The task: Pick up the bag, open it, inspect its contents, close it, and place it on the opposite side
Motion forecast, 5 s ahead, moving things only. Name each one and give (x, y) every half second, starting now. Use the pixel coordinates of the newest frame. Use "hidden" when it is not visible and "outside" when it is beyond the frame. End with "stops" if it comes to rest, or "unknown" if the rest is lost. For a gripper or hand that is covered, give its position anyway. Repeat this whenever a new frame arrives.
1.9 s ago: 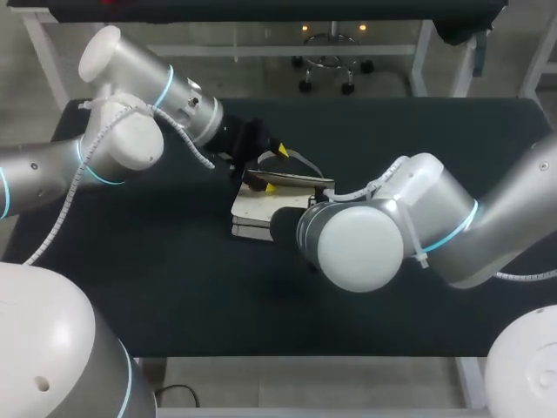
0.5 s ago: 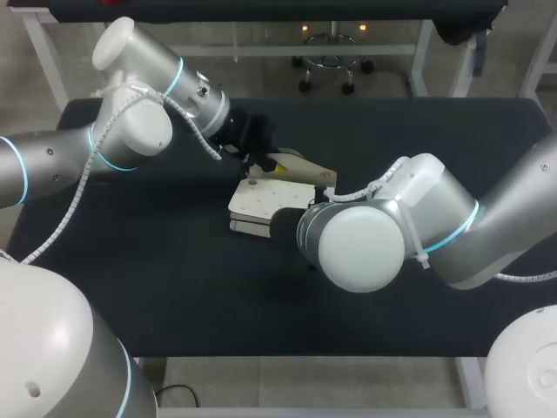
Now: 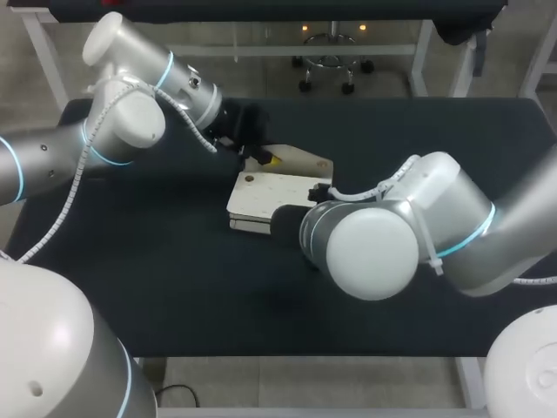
white flap handbag: (279, 195) (278, 189) (278, 186) (277, 184) (277, 181) stops
robot's left gripper: (277, 157) (273, 150) (273, 146) (272, 140) (268, 141) (267, 138) stops
robot's right gripper: (311, 221) (316, 214) (319, 206) (314, 177) (313, 164) (312, 160) (305, 158) (307, 162) (305, 171) (306, 179) (303, 174)

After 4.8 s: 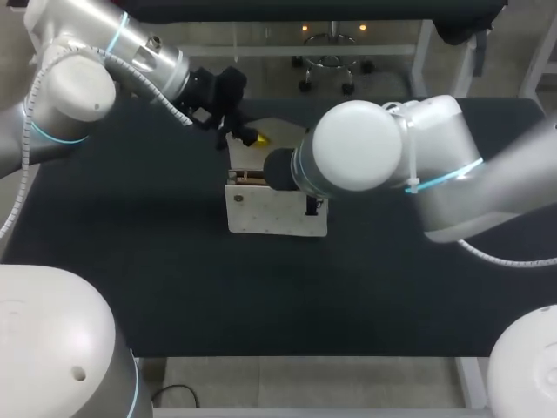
robot's right gripper: (304, 174) (302, 180) (303, 184) (302, 187) (301, 190) (300, 191) (300, 190) (300, 190) (299, 189) (297, 183) (296, 183)

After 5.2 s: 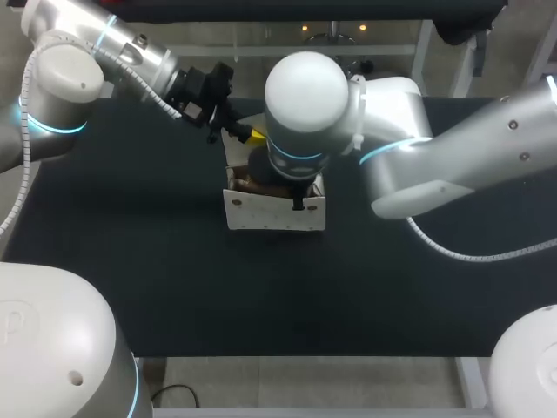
white flap handbag: (274, 174) (277, 178) (278, 182) (278, 183) (274, 187) (272, 192) (271, 196) (269, 198) (266, 198) stops
robot's left gripper: (260, 136) (263, 137) (266, 139) (263, 142) (263, 145) (265, 154) (262, 155) (262, 163) (253, 157) (255, 159) (258, 162)
robot's right gripper: (295, 181) (295, 165) (305, 158) (309, 161) (313, 182) (313, 191) (312, 198) (297, 225) (285, 233) (288, 231) (292, 225)

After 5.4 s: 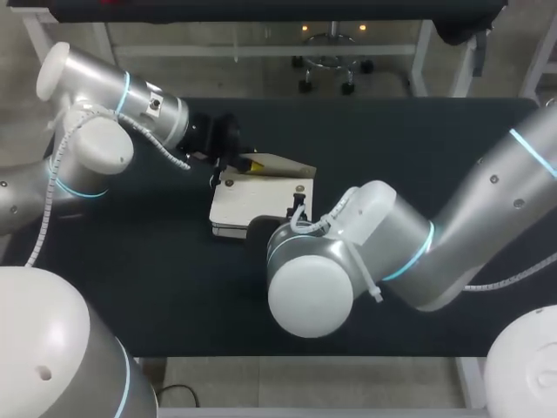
robot's left gripper: (258, 163) (258, 164) (258, 169) (255, 177) (252, 167) (253, 168) (252, 183) (252, 184) (250, 197) (251, 199) (247, 193)

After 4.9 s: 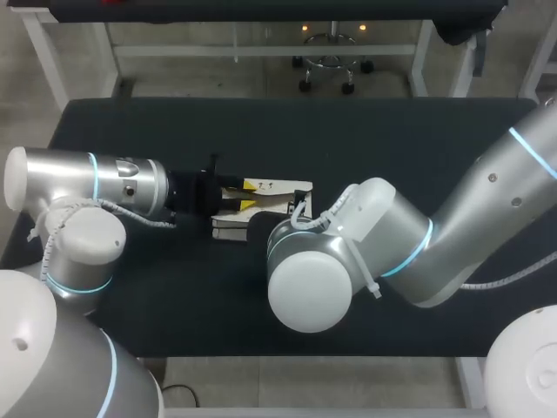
robot's left gripper: (249, 194) (248, 196) (245, 195) (249, 197) (249, 193) (253, 195) (252, 192) (255, 194) (250, 193) (251, 186) (239, 179)

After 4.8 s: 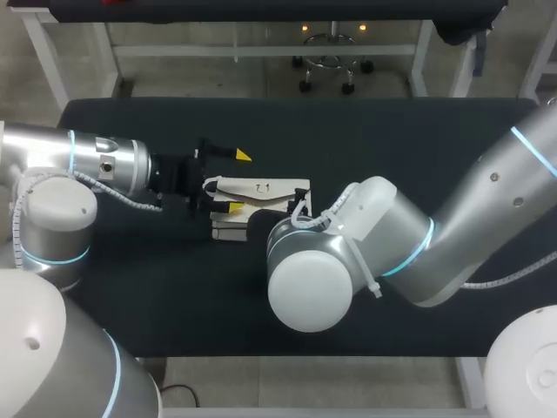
robot's left gripper: (241, 181) (237, 177) (229, 174) (221, 177) (225, 173) (229, 159) (216, 170) (206, 181) (202, 187) (200, 186) (205, 185)
robot's right gripper: (292, 218) (295, 211) (310, 191) (334, 180) (330, 177) (330, 157) (342, 166) (345, 171) (343, 176) (335, 182) (328, 183)

